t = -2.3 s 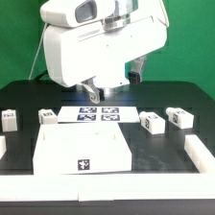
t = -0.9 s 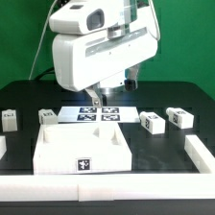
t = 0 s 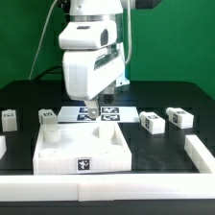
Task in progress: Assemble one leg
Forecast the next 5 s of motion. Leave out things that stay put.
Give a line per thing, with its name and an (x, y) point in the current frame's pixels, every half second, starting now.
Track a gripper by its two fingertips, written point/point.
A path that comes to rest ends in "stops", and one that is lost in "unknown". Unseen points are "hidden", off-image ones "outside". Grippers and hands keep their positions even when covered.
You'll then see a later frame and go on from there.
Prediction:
white square tabletop: (82, 148) (82, 148) (82, 148) (82, 148) (82, 148) (82, 148) (82, 148) (104, 151) (125, 154) (141, 156) (154, 158)
gripper: (95, 115)/(107, 104) (94, 117)/(98, 107) (92, 121)/(90, 110) (89, 129)/(84, 117) (89, 139)/(85, 125) (87, 134)/(86, 129) (87, 132)/(87, 131) (95, 133)/(95, 132) (125, 137)/(125, 136) (149, 142)/(148, 141) (152, 144)/(151, 140)

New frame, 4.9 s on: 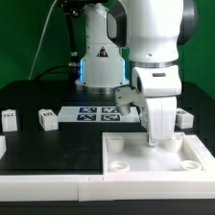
gripper: (152, 143)/(151, 141) (153, 148)/(149, 136) (155, 146)/(150, 132) (155, 122)/(154, 111) (149, 122)/(159, 112) (156, 118)/(183, 113) (172, 116)/(197, 111) (168, 112)/(194, 108) (169, 112)/(192, 108) (169, 117)/(192, 114) (173, 118)/(185, 116)

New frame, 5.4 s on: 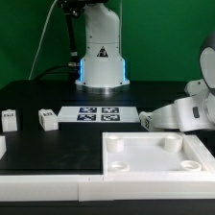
white table leg with tags: hidden hidden (183, 96) (186, 96) (183, 83) (187, 83) (191, 93) (192, 99) (192, 103) (196, 113) (199, 123)
gripper: (174, 118)/(184, 116) (177, 102)/(188, 100) (176, 96)/(187, 94) (178, 98)/(190, 97) (176, 81)/(189, 80) (180, 83)/(193, 82) (183, 96)/(197, 94) (183, 96)/(197, 94) (184, 106)/(199, 104) (190, 121)/(205, 118) (188, 124)/(204, 121)

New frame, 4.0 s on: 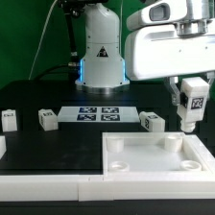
white table leg with tags: (192, 103) (196, 113) (199, 123) (197, 131) (196, 139) (195, 144) stops
gripper: (184, 106)/(199, 104) (190, 121)/(205, 118) (188, 124)/(204, 121) (183, 135)/(199, 132) (186, 141)/(201, 138) (185, 146)/(200, 143) (183, 146)/(202, 143) (175, 148)/(210, 141) (175, 133)/(211, 126) (175, 135)/(212, 127) (178, 137)/(213, 127)

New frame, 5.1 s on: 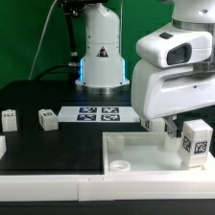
gripper: (178, 136)/(213, 126) (183, 136)/(208, 129) (185, 135)/(202, 131) (185, 133)/(205, 135) (189, 131)/(205, 138) (183, 129)/(213, 142) (178, 133)/outside (177, 141)/outside (183, 141)/(207, 132) (185, 139)/(202, 135) (183, 136)/(203, 139)

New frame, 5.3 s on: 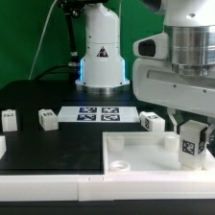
gripper: (185, 135)/(202, 140) (178, 133)/(212, 141) (175, 137)/outside (176, 143)/(207, 131) (182, 140)/(198, 136) (182, 138)/(202, 139) (187, 135)/(203, 142) (178, 133)/outside (175, 139)/outside (175, 143)/(211, 135) (185, 141)/(202, 138)

